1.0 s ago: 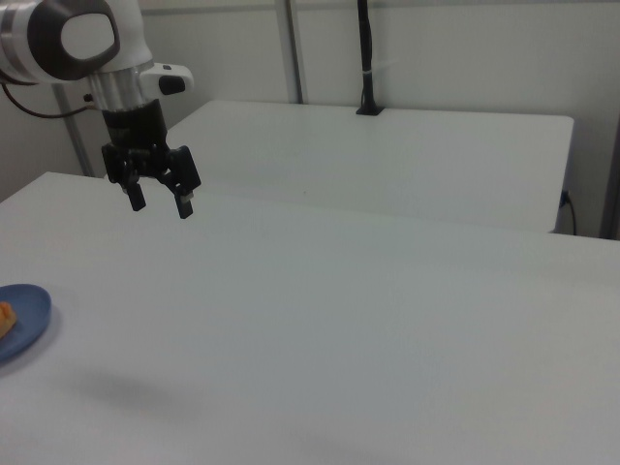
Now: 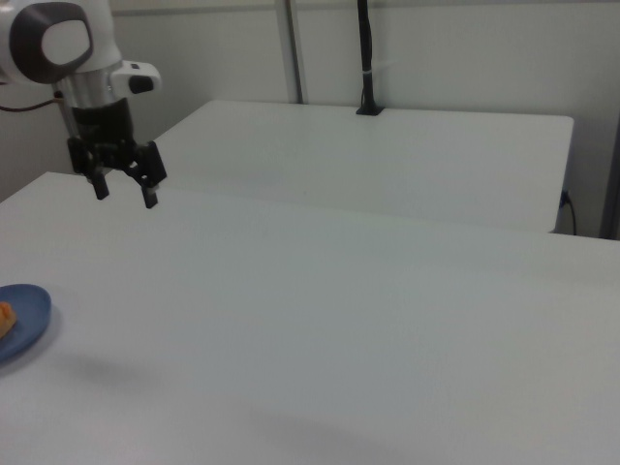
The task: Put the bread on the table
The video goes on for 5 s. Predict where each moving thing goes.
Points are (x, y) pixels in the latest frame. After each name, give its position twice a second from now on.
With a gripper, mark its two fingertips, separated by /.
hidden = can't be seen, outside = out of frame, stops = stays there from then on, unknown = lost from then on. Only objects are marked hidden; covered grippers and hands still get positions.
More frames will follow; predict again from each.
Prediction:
bread roll: (0, 322) (0, 322) (0, 322) (0, 322) (0, 322) (0, 322) (0, 322) (0, 322) (12, 287) (28, 244) (56, 234)
black robot gripper: (103, 198)/(152, 206) (48, 215)/(84, 223) (0, 236)/(23, 244) (0, 280)/(6, 287) (0, 305)/(2, 311) (0, 313)/(2, 319) (0, 315)/(1, 320) (0, 317)/(0, 321) (7, 283)/(14, 287) (16, 240)/(32, 245) (43, 231)/(61, 237)

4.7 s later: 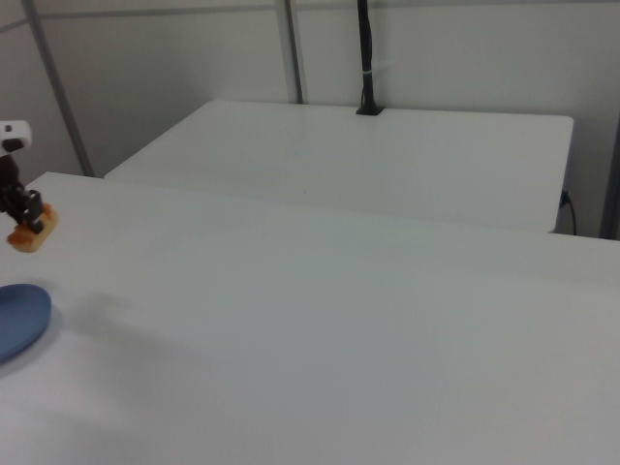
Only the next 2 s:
bread roll: (33, 229) (68, 237) (102, 246) stops
black robot gripper: (19, 226)/(38, 231) (55, 234)/(73, 240) (91, 242)/(108, 250) (103, 222)/(129, 229) (116, 202)/(150, 207)

